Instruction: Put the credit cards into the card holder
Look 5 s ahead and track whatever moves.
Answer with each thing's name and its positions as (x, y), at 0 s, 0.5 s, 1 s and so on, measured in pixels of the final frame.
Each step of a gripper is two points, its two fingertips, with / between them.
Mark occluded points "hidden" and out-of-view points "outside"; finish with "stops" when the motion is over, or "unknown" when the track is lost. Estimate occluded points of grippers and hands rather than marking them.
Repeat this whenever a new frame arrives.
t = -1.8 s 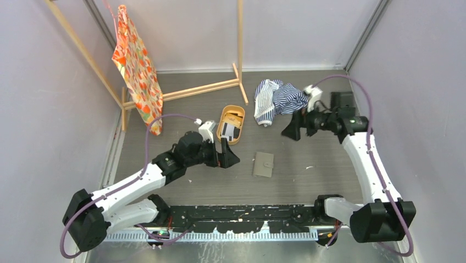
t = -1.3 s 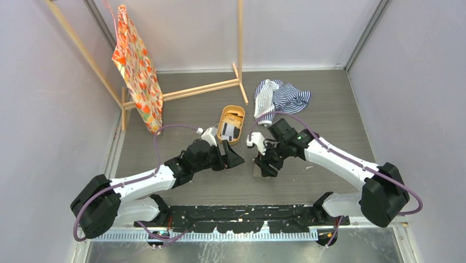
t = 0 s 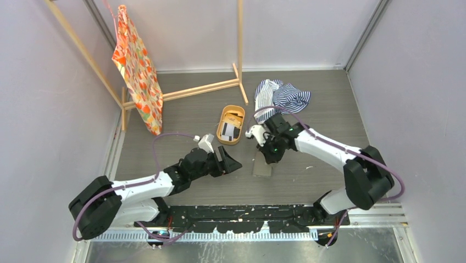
robot's left gripper: (231, 168)/(241, 164) (244, 163)/(256, 162) (248, 163)/(261, 162) (255, 163)/(256, 163) (250, 169)/(251, 168) (246, 174)/(247, 174) (241, 174)/(244, 174) (237, 171)/(242, 170) (247, 163)/(253, 163) (246, 170)/(253, 169) (247, 171)/(255, 169)
robot's right gripper: (268, 161)/(269, 161) (265, 157)/(266, 157) (265, 157)/(266, 157) (267, 155)/(267, 155) (281, 149)/(281, 149) (277, 146)/(278, 146) (283, 153)/(291, 148) (272, 149)/(278, 142) (263, 158)/(263, 157) (269, 160)/(270, 159) (270, 162)/(271, 161)

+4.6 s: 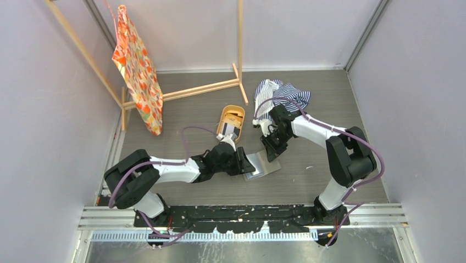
grey-green folding card holder: (261, 165) (262, 165) (264, 164) (265, 163) (266, 163) (270, 164) (274, 165) (269, 165) stops
robot's left gripper: (247, 170)/(254, 169) (246, 171)/(255, 169) (249, 169)/(257, 167) (252, 164)/(260, 161) (251, 166)/(261, 163) (254, 165)/(263, 161) (263, 159)/(268, 156) (270, 166)/(274, 163) (269, 166)/(274, 164) (264, 159)/(270, 159) (243, 162)/(250, 162)
robot's right gripper: (269, 161)/(270, 160) (270, 163)/(271, 162) (269, 163)/(270, 163) (267, 163)/(269, 162) (268, 163)/(269, 162) (270, 166)/(271, 165) (272, 168)/(274, 167) (271, 163)/(274, 162) (278, 151)/(282, 150) (272, 151)/(274, 150) (266, 165)/(267, 165)

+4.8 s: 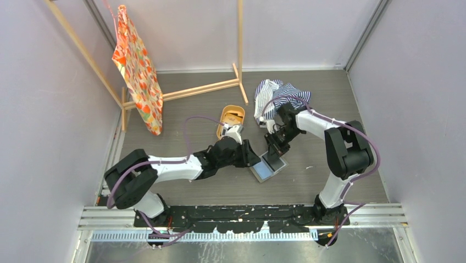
orange oval tray: (231, 125) (231, 125) (231, 125) (231, 125) (231, 125) (231, 125) (234, 128) (231, 140) (227, 146) stops
pile of credit cards: (230, 131) (230, 131) (230, 131) (230, 131) (230, 131) (230, 131) (234, 133) (230, 147) (225, 156) stops
robot's left gripper: (254, 159)/(260, 159) (230, 156)/(239, 157) (211, 148)/(221, 145) (225, 125)/(237, 123) (230, 129)/(240, 122) (208, 122)/(226, 115) (200, 136)/(215, 131) (217, 141)/(226, 133) (220, 147)/(228, 139) (217, 154)/(226, 144) (213, 153)/(222, 144)
robot's right gripper: (269, 162)/(270, 162) (262, 170)/(263, 169) (258, 165)/(260, 163) (269, 148)/(271, 146) (270, 143)/(273, 141) (242, 109)/(250, 105) (239, 114)/(243, 112) (245, 132)/(246, 132) (239, 134)/(242, 134) (231, 131)/(241, 127) (231, 132)/(235, 125)

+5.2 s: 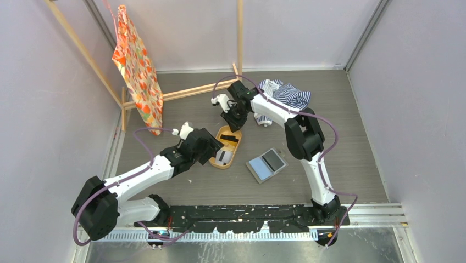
orange oval tray: (226, 147) (223, 150) (218, 154) stops
pile of credit cards: (224, 155) (219, 156) (214, 159) (212, 160) stops
robot's left gripper: (212, 153)/(222, 144) (212, 155)/(222, 146) (213, 156)/(223, 147) (214, 157)/(224, 148) (209, 157)/(221, 149) (215, 153)/(227, 145) (213, 158)/(226, 150) (214, 157)/(228, 149) (215, 156)/(227, 151) (215, 156)/(223, 152) (208, 158)/(217, 154)
robot's right gripper: (233, 131)/(234, 129) (237, 138)/(237, 138) (232, 141)/(235, 138) (230, 141)/(236, 137) (227, 138)/(234, 133) (231, 136)/(238, 133) (230, 140)/(237, 137) stops

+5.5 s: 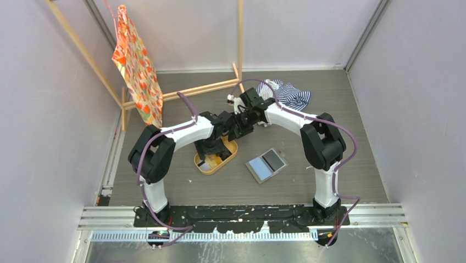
robot's left gripper: (204, 159)/(216, 155) (204, 160)/(217, 155) (204, 163)/(216, 157) (203, 164)/(214, 159) (198, 163)/(209, 158) (195, 163)/(209, 157) (198, 161)/(212, 156) (203, 157)/(216, 151) (209, 154)/(221, 148) stops

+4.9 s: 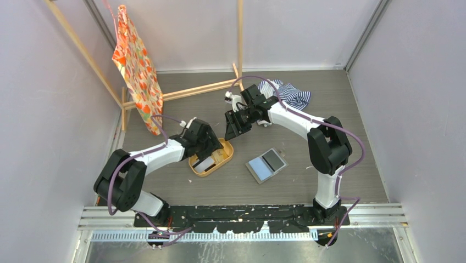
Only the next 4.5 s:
orange oval tray: (211, 157) (209, 156) (208, 155) (207, 155) (206, 154) (206, 154) (206, 154) (207, 155) (211, 154) (213, 137)
pile of credit cards: (205, 163) (203, 161) (202, 160) (201, 159) (201, 158) (202, 156) (202, 155) (203, 156) (206, 155) (210, 135)
robot's left gripper: (210, 154)/(221, 147) (209, 153)/(221, 146) (208, 148)/(221, 141) (206, 148)/(220, 141) (195, 151)/(211, 149) (200, 140)/(214, 143) (190, 150)/(203, 146) (185, 162)/(195, 155) (188, 165)/(197, 157) (196, 161)/(204, 151)
robot's right gripper: (226, 140)/(232, 137) (226, 140)/(232, 137) (226, 141)/(232, 138) (225, 143)/(231, 140) (225, 143)/(231, 140) (225, 144)/(231, 140) (220, 138)/(226, 129) (215, 145)/(216, 135) (226, 144)/(226, 143) (235, 138)/(235, 137)

